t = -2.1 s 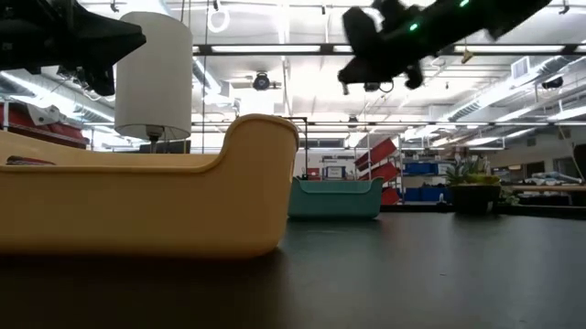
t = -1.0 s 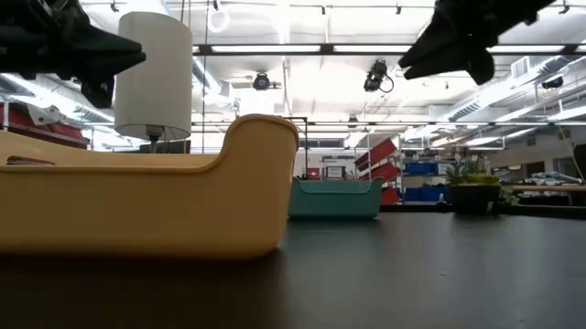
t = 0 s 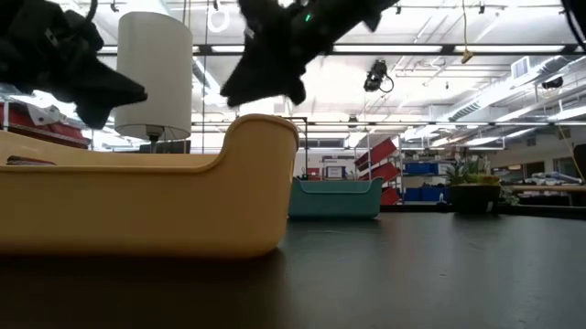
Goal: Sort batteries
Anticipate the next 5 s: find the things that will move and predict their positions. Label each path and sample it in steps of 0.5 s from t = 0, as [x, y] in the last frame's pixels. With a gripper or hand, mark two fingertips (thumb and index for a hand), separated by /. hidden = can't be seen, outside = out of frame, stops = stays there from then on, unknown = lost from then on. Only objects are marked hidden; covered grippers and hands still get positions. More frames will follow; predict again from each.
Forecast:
left gripper: [144, 89]/[147, 97] [117, 155]/[125, 155] [172, 140]/[178, 136] [179, 171]/[192, 167] [186, 202]/[207, 197] [197, 212]/[218, 207] [183, 213]/[197, 208] [174, 212]/[184, 208] [171, 126]/[181, 120] [168, 40]/[178, 31] [181, 83]/[188, 76]
right gripper: [220, 92]/[227, 104] [235, 97]/[242, 103] [275, 70]/[280, 78] [295, 75]/[300, 83] [315, 79]/[319, 88] [319, 79]/[322, 89] [319, 79]/[322, 89] [318, 77]/[321, 87] [328, 70]/[332, 82] [338, 64]/[342, 77] [337, 63]/[341, 77]

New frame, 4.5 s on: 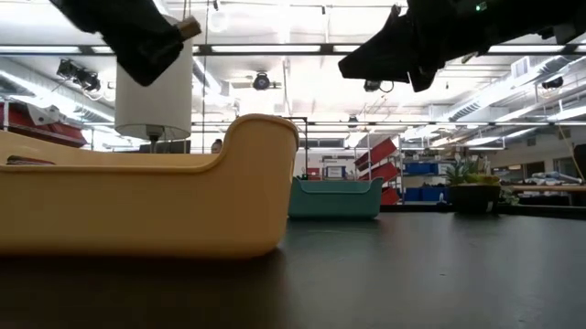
black and copper battery: hidden hidden hidden hidden hidden hidden hidden [252, 45] [232, 55] [142, 31] hidden
left gripper: [168, 40]/[178, 31] [181, 83]/[188, 76] [190, 129]/[199, 125] [185, 185]/[204, 182] [179, 198]/[198, 194] [205, 139]/[220, 134] [230, 80]/[242, 73] [264, 41]/[273, 33] [235, 55]/[249, 44] [154, 52]/[171, 42] [198, 98]/[206, 93]
right gripper: [338, 64]/[342, 77] [337, 63]/[341, 77] [338, 63]/[341, 77] [339, 65]/[341, 78] [338, 73]/[341, 84] [343, 69]/[346, 80] [348, 64]/[350, 76] [353, 58]/[355, 71] [360, 50]/[361, 64] [367, 49]/[368, 63] [366, 56]/[367, 70]

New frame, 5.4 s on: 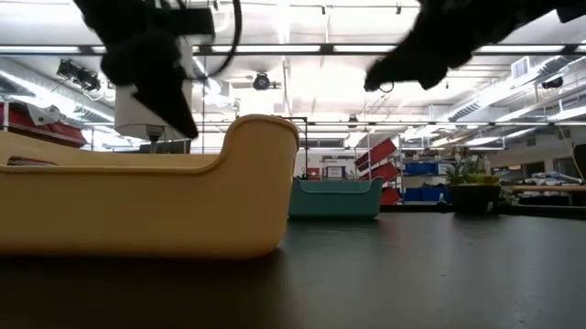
yellow plastic bin: [145, 192] [145, 192] [145, 192] [145, 192] [145, 193] [145, 192] [134, 192] [127, 191] stops
left gripper: [191, 138]/[198, 134] [187, 210]/[206, 206] [117, 191]/[137, 189] [34, 199]/[58, 196] [21, 214]/[44, 210] [22, 201]/[43, 197] [8, 214]/[28, 210] [39, 190]/[56, 186] [96, 144]/[111, 138] [160, 104]/[172, 95] [198, 99]/[207, 91]
right gripper: [367, 72]/[365, 88] [408, 105]/[413, 111] [406, 101]/[411, 106] [394, 92]/[399, 98] [391, 98]/[395, 103] [388, 97]/[392, 102] [386, 92]/[390, 98] [385, 90]/[390, 96] [387, 88]/[391, 94] [388, 86]/[393, 91] outside

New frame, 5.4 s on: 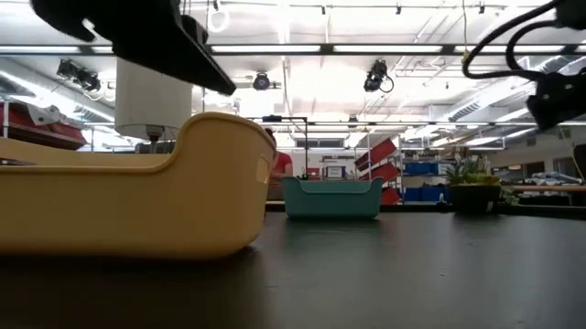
left gripper: [229, 95]/[235, 88] [205, 94]/[211, 88] [203, 86]/[208, 79] [187, 75]/[191, 68] [179, 68]/[184, 60] [176, 70]/[180, 62] [160, 84]/[165, 77] [146, 104]/[152, 97] [150, 117]/[156, 111] [158, 126]/[164, 119] [167, 133]/[174, 126]
right gripper: outside outside outside outside outside [345, 121]/[351, 129] [332, 135]/[339, 144] [335, 77]/[340, 90] [318, 36]/[321, 52] [264, 60]/[268, 76] [232, 102]/[238, 111]

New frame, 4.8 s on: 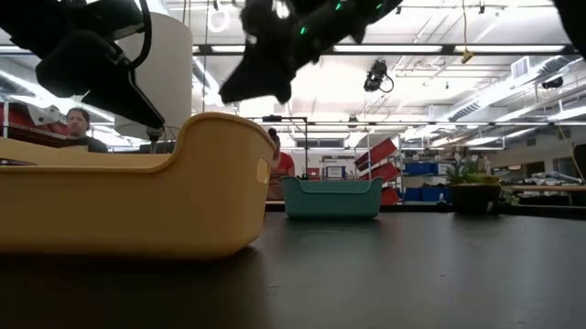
black and copper battery: hidden hidden hidden hidden hidden [186, 76] [173, 66] [133, 120] hidden hidden hidden
light green can: hidden hidden hidden [136, 151] hidden hidden [289, 125] [352, 139] [451, 115] [481, 103] [473, 102]
left gripper: [158, 129]/[165, 122] [180, 138]/[188, 132] [195, 189]/[214, 183] [188, 212]/[201, 207] [199, 182]/[209, 177] [184, 80]/[194, 70] [169, 74]/[180, 60] [132, 131]/[147, 118] [190, 71]/[199, 62] [215, 99]/[222, 94] [202, 162]/[218, 159]
right gripper: [220, 91]/[225, 103] [251, 118]/[257, 123] [299, 100]/[309, 107] [306, 100]/[311, 108] [305, 99]/[311, 108] [305, 98]/[311, 108] [307, 107]/[314, 119] [307, 99]/[313, 110] [323, 94]/[327, 108] [387, 86]/[391, 99] [442, 72]/[449, 81]
hand on the left: outside outside outside [128, 148]/[138, 152] outside outside [283, 120]/[297, 118] [341, 131]/[352, 135] [443, 110]/[461, 113] [474, 101]/[493, 102] [473, 109]/[484, 118]
hand on the right: outside outside outside outside outside outside outside [415, 207]/[428, 209] outside [563, 207]/[577, 217] outside

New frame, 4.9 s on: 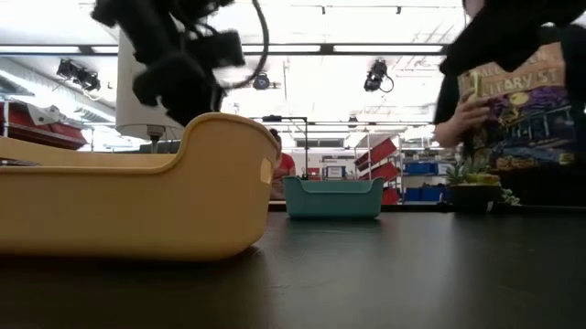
left gripper: [204, 152]/[218, 149] [193, 205]/[219, 201] [224, 214]/[251, 210] [224, 214]/[239, 210] [220, 110]/[232, 105] [162, 88]/[178, 81] [190, 95]/[210, 102] [221, 59]/[230, 55] [212, 60]/[227, 58] stops
right gripper: [439, 66]/[446, 75] [454, 97]/[460, 104] [457, 108]/[462, 116] [455, 106]/[461, 115] [450, 104]/[456, 113] [435, 100]/[441, 109] [436, 107]/[442, 115] outside outside outside outside
hand on the left: [472, 90]/[489, 99] [476, 183]/[466, 196] [437, 205]/[428, 211] [431, 205]/[424, 213] [421, 203]/[415, 212] [415, 198]/[409, 210] [414, 198]/[405, 211] [410, 202]/[402, 212] outside outside outside
hand on the right: outside outside [439, 123]/[444, 138] [409, 103]/[398, 115] [533, 207]/[542, 216] [528, 201]/[533, 212] [523, 199]/[530, 211] [497, 201]/[503, 213] [428, 203]/[430, 214] outside outside

